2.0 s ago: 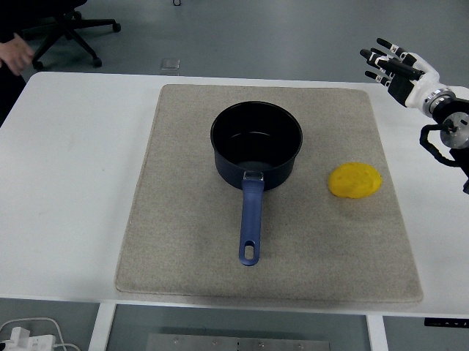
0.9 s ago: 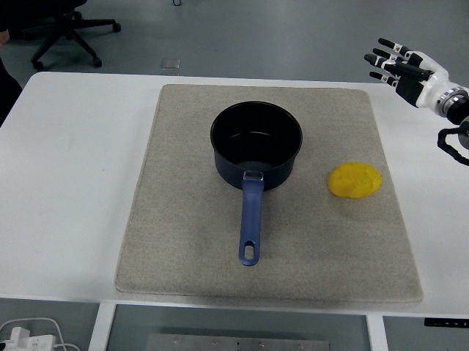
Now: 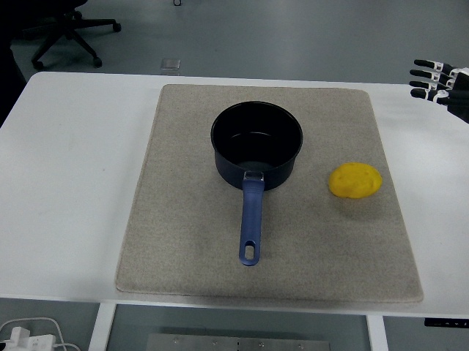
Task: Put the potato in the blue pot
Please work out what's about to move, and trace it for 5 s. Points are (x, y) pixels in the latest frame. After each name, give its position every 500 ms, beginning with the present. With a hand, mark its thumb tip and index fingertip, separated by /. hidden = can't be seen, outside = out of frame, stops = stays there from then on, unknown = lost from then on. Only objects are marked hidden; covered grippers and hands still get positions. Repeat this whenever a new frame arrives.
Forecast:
yellow potato: (355, 180) (355, 180) (355, 180) (355, 180) (355, 180) (355, 180) (355, 180) (360, 182) (360, 168) (352, 131) (322, 94)
right robot hand: (412, 93)/(415, 62) (398, 130)/(386, 88) (378, 169)/(360, 118) (354, 192)/(336, 140) (347, 190)/(333, 139) (351, 196)/(337, 147) (352, 199)/(339, 154) (357, 196)/(344, 161) (357, 180)/(346, 147) (349, 145)/(339, 110) (318, 108)/(308, 70)
human hand on the left: outside outside (26, 23)/(21, 29) (23, 21)/(19, 27) (19, 25)/(15, 31) (14, 28)/(10, 33) (12, 27)/(8, 32) (9, 28)/(6, 33) outside outside outside

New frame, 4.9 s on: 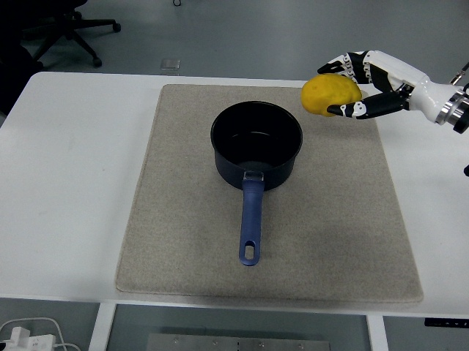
yellow potato: (331, 95) (279, 93) (236, 103) (244, 116) (249, 126) (251, 126) (252, 124) (248, 130) (245, 134) stops
right robot hand: (328, 109)/(317, 71) (276, 108)/(263, 69) (233, 117)/(220, 81) (240, 129)/(229, 96) (245, 137)/(236, 105) (247, 138)/(237, 106) (249, 136)/(238, 96) (250, 135)/(239, 87) (256, 119)/(247, 70) (278, 86)/(280, 43) (307, 66)/(317, 42)

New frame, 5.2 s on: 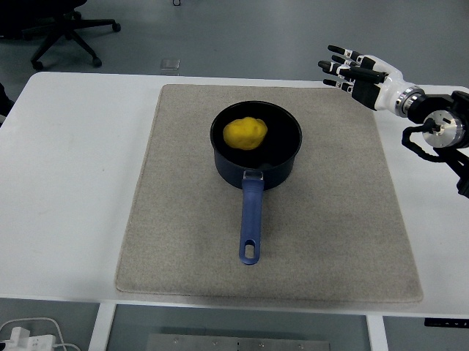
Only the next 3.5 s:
right robot hand: (319, 64)/(328, 48) (364, 54)/(377, 43) (378, 60)/(393, 47) (372, 59)/(388, 46) (360, 57)/(375, 44) (363, 55)/(380, 43) (359, 51)/(378, 43) (355, 50)/(376, 45)

